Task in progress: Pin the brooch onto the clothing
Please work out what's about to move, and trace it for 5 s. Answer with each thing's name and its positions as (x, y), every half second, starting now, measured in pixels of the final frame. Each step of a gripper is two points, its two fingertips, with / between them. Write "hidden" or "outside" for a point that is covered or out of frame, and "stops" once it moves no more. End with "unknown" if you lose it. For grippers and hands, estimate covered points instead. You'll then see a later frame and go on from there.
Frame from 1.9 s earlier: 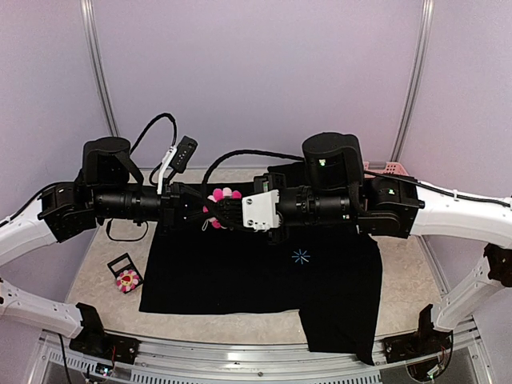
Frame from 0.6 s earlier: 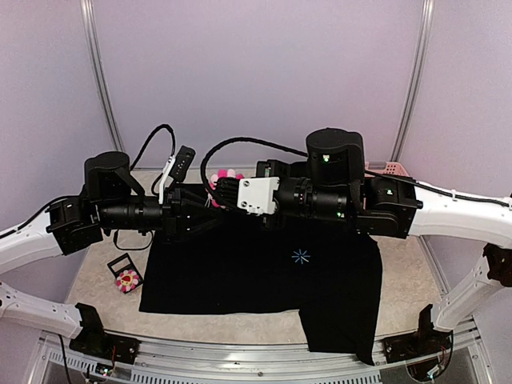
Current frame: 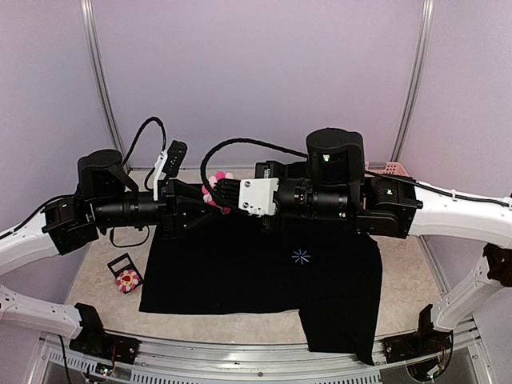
pink flower brooch with green back: (222, 192) (221, 194) (222, 198) (215, 186) (211, 180) (210, 180) (210, 181) (211, 182) stops
robot's left gripper: (213, 197)/(219, 210) (213, 196)/(217, 205) (221, 205)/(221, 206) (218, 199)/(218, 199) (211, 188)/(212, 189) (210, 188)/(211, 189) (211, 189)/(211, 190) (212, 191)/(213, 191) (213, 191)/(215, 192) stops
robot's right gripper: (222, 194)/(222, 193) (220, 196)/(220, 195) (219, 200)/(219, 198) (226, 188)/(232, 179) (217, 201)/(224, 195) (212, 206)/(218, 201) (214, 204)/(216, 201) (216, 202)/(216, 202) stops

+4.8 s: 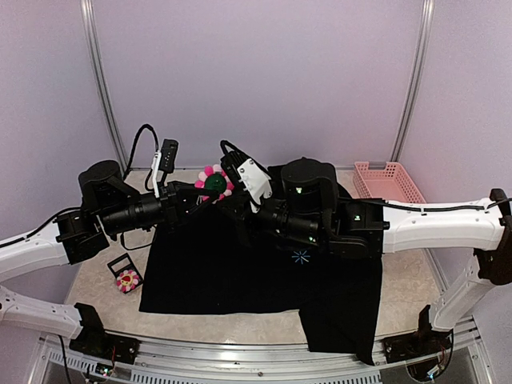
pink flower brooch with green back: (214, 184) (207, 186) (200, 187) (209, 203) (215, 222) (214, 223) (214, 217) (212, 209) (210, 198) (208, 186) (206, 182)
robot's left gripper: (215, 193)/(216, 194) (220, 207)/(221, 208) (219, 209)/(220, 209) (223, 229)/(224, 230) (228, 252)/(228, 252) (228, 252)/(228, 253) (201, 204)/(203, 231) (209, 206)/(208, 219) (211, 216)/(211, 217) (205, 194)/(206, 195) (204, 192)/(204, 193)
robot's right gripper: (218, 203)/(218, 203) (220, 190)/(220, 190) (221, 189)/(221, 189) (238, 189)/(249, 162) (227, 217)/(226, 203) (221, 217)/(221, 216) (226, 210)/(226, 210) (222, 201)/(222, 200) (221, 201)/(221, 201) (254, 176)/(261, 170) (219, 201)/(225, 193)

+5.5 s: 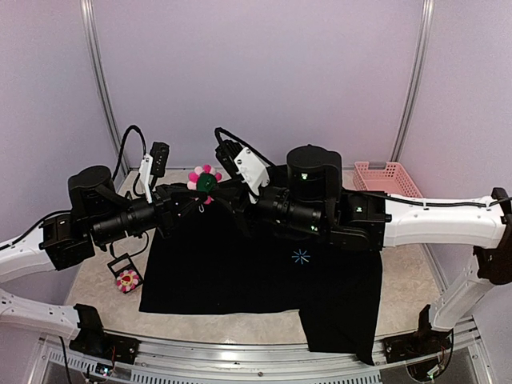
pink flower brooch with green back: (206, 184) (206, 184) (206, 184) (207, 186) (210, 189) (210, 190) (210, 190) (210, 191) (211, 192) (225, 209) (239, 231)
robot's left gripper: (204, 193)/(205, 194) (204, 193)/(205, 194) (204, 193)/(205, 194) (204, 193)/(205, 194) (209, 199)/(210, 199) (206, 190)/(209, 193) (206, 189)/(208, 191) (205, 192)/(206, 192) (211, 198)/(211, 199) (222, 212)/(222, 213) (235, 229)/(235, 229)
robot's right gripper: (210, 194)/(214, 188) (211, 194)/(213, 191) (212, 196)/(215, 193) (214, 197)/(214, 197) (214, 197)/(214, 196) (210, 191)/(210, 191) (210, 190)/(210, 190) (208, 195)/(211, 191) (243, 190)/(249, 176) (243, 215)/(246, 196) (266, 237)/(272, 216)

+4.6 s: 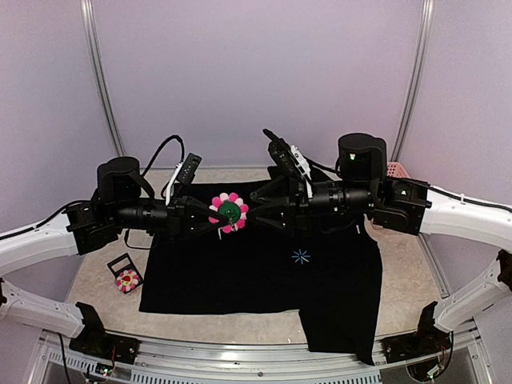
pink flower brooch with green back: (229, 213) (243, 234) (255, 247) (260, 254) stops
robot's left gripper: (226, 219)/(226, 219) (241, 236)/(241, 235) (251, 251)/(251, 250) (256, 258)/(256, 258) stops
robot's right gripper: (247, 216)/(251, 198) (262, 245)/(268, 216) (267, 262)/(266, 231) (265, 271)/(262, 230) (262, 272)/(259, 231) (258, 267)/(257, 226) (257, 264)/(257, 224) (257, 261)/(259, 222) (258, 259)/(258, 220) (269, 226)/(276, 197) (270, 247)/(274, 236)

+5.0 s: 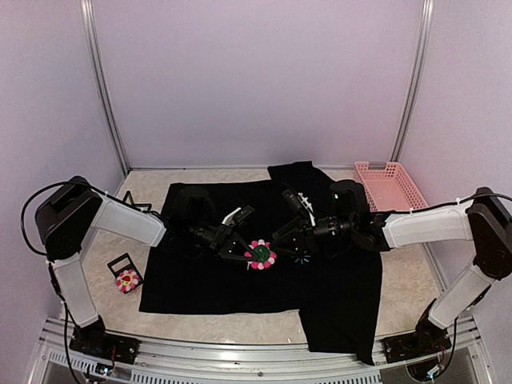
pink flower brooch with green back: (261, 254) (259, 255) (256, 255) (255, 247) (253, 236) (252, 237) (252, 237) (252, 236) (252, 234) stops
robot's left gripper: (257, 259)/(257, 258) (257, 259)/(257, 259) (248, 247)/(250, 244) (240, 224)/(244, 236) (245, 243)/(248, 262) (247, 247)/(249, 256) (247, 244)/(249, 254) (252, 239)/(254, 248) (250, 235)/(252, 243) (247, 230)/(250, 240) (245, 228)/(249, 237)
robot's right gripper: (270, 248)/(273, 238) (266, 256)/(266, 253) (263, 254)/(263, 254) (266, 242)/(266, 242) (260, 236)/(260, 236) (259, 238)/(259, 238) (259, 238)/(259, 238) (259, 237)/(259, 237) (258, 235)/(258, 235) stops

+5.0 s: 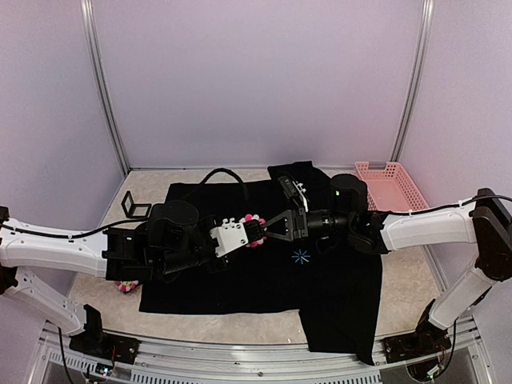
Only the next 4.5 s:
pink flower brooch with green back: (252, 230) (255, 236) (263, 242) stops
robot's left gripper: (246, 228)/(249, 238) (241, 215)/(246, 224) (229, 227)/(240, 236) (245, 238)/(252, 243) (252, 242)/(255, 243) (255, 241)/(256, 241) stops
robot's right gripper: (258, 232)/(258, 232) (264, 237)/(264, 237) (271, 240)/(271, 240) (269, 243)/(269, 243) (267, 242)/(267, 242) (266, 241)/(266, 241) (266, 240)/(266, 241) (266, 240)/(266, 240) (265, 241)/(266, 242) (268, 240)/(266, 234)

